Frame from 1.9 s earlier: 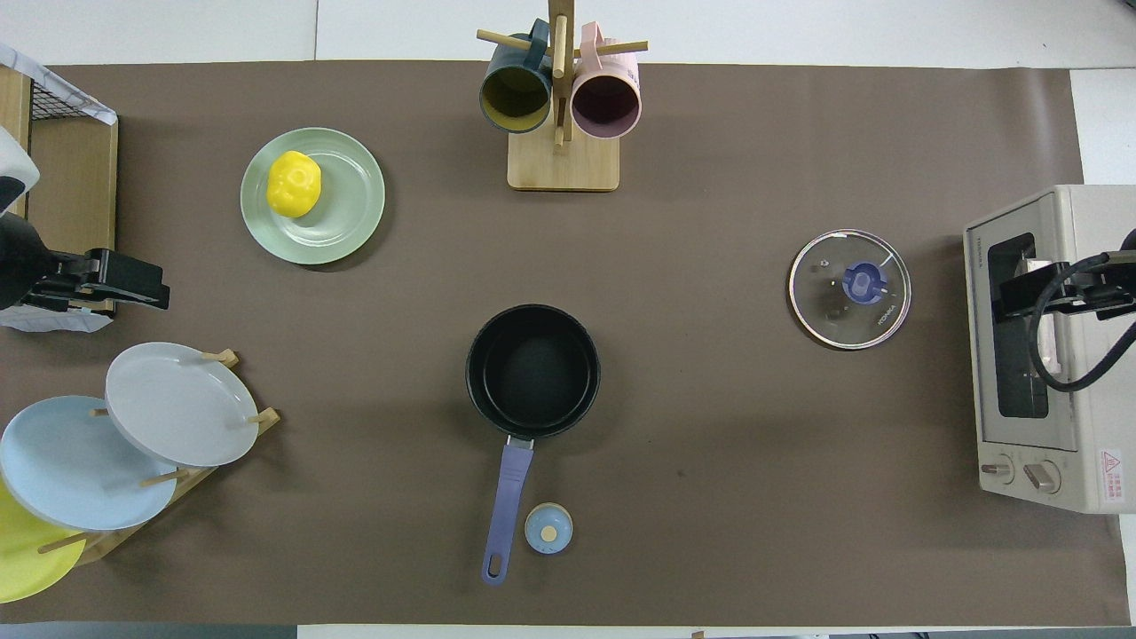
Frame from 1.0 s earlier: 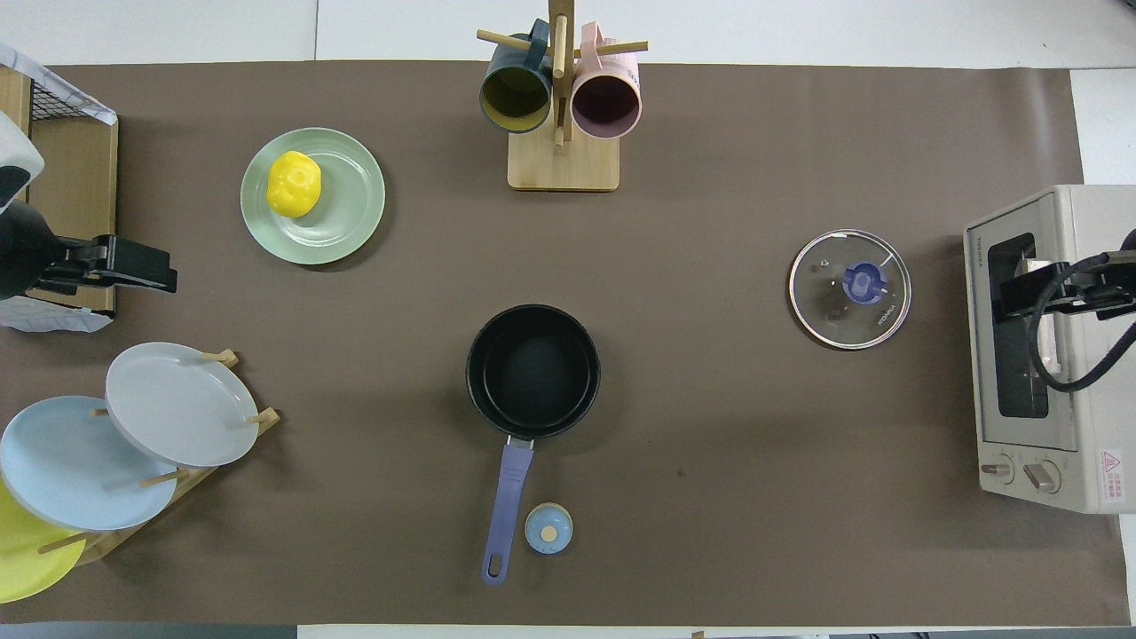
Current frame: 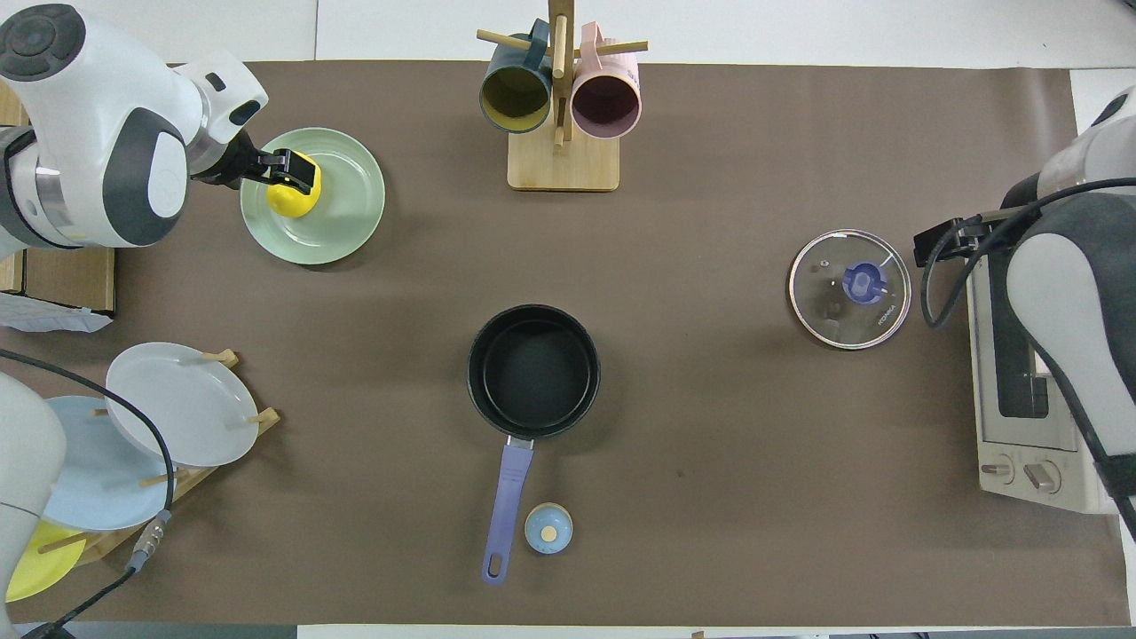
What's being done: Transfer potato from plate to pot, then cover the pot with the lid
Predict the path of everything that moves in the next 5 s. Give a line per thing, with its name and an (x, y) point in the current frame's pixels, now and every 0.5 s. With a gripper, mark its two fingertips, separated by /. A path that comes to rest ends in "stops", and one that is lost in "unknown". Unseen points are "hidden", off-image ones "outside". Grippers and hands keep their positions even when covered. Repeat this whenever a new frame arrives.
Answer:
yellow potato: (295, 183) (295, 183) (295, 183) (295, 183) (296, 185) (338, 218) (485, 331) (516, 374) hidden (525, 385) (529, 379)
glass lid with blue knob: (848, 289) (848, 289) (848, 289) (848, 289) (848, 289) (849, 289) (850, 288) (850, 288) (853, 281) (839, 284) (714, 319)
robot's left gripper: (301, 183)/(235, 179) (314, 173)/(252, 169) (322, 186)/(261, 183) (321, 184)/(264, 181) (313, 179)/(272, 176) (364, 207)/(312, 213) (504, 310)/(454, 321) (538, 356)/(492, 365) (555, 371)/(512, 379) (555, 351)/(491, 365) (379, 272)/(298, 289)
robot's right gripper: (999, 245)/(919, 255) (935, 248)/(867, 259) (904, 260)/(841, 273) (896, 265)/(835, 280) (893, 273)/(832, 288) (888, 275)/(834, 289) (882, 277)/(837, 289) (880, 278)/(839, 289) (885, 269)/(843, 282) (873, 269)/(828, 285) (764, 297)/(713, 306)

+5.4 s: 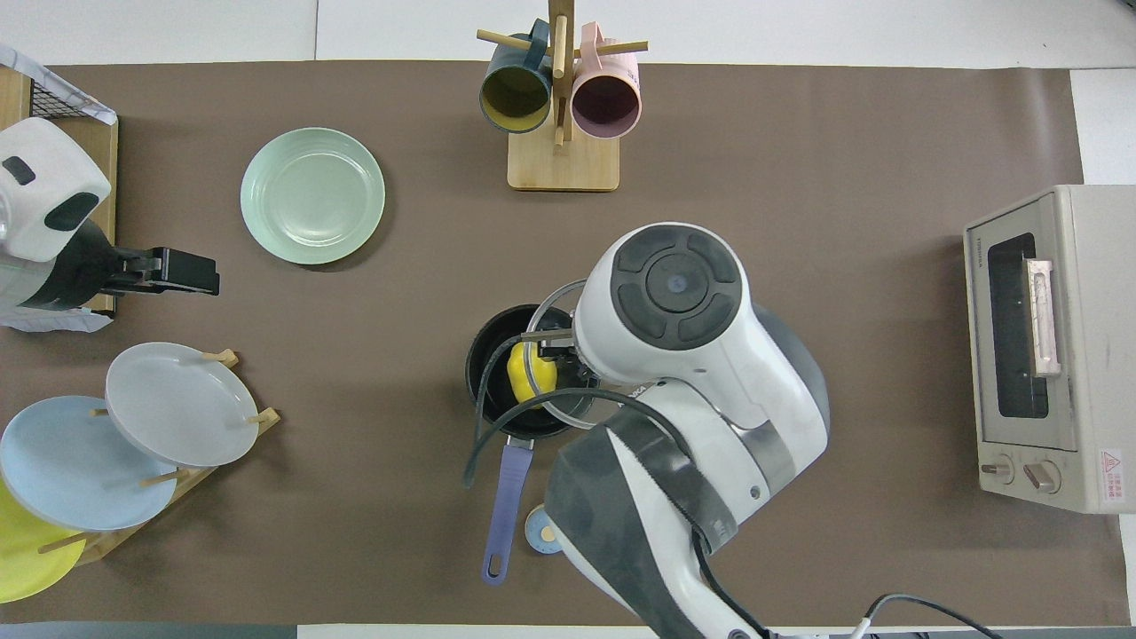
robot's left gripper: (208, 280)/(119, 282) (175, 315)/(78, 315) (190, 304)/(94, 307) (192, 304)/(96, 307) (186, 302)/(90, 306) (174, 299)/(77, 306) stops
robot's right gripper: (631, 350)/(577, 351) (561, 390)/(510, 391) (559, 384)/(510, 385) (560, 381)/(511, 381) (559, 379)/(511, 380) (556, 371)/(515, 371) stops

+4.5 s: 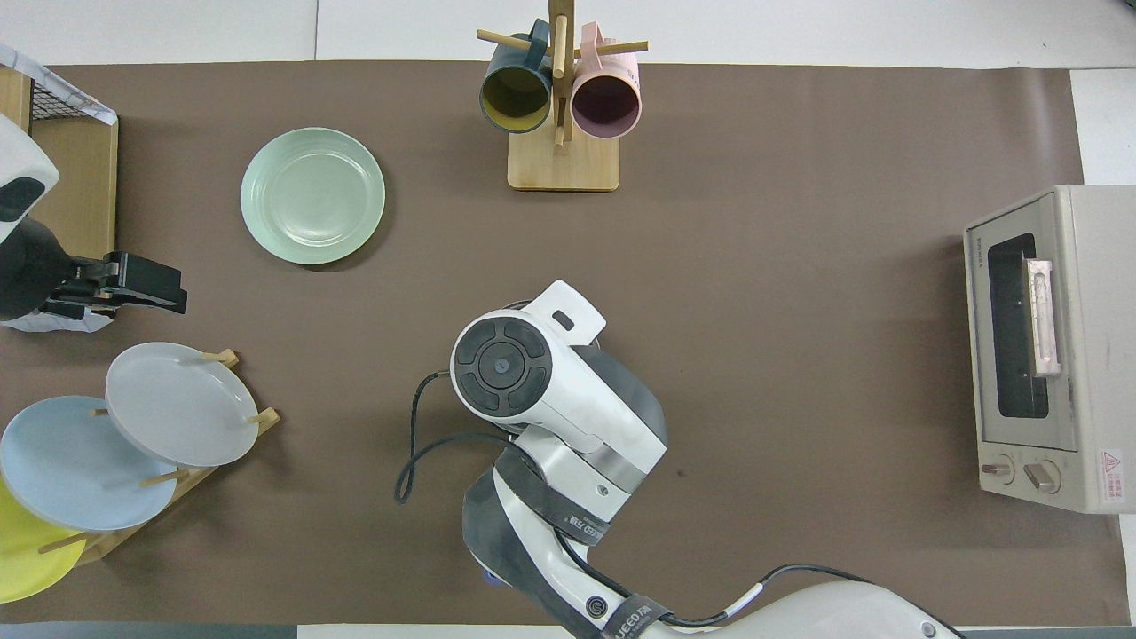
robot's right gripper: (550, 365)/(519, 366) (550, 365)/(518, 366) (553, 364)/(521, 364) (554, 366)/(522, 366) (553, 369)/(521, 368) (551, 371)/(520, 371) (569, 372)/(504, 372) (582, 349)/(511, 347) (737, 296)/(651, 290) (962, 284)/(860, 284) (1068, 271)/(971, 274)

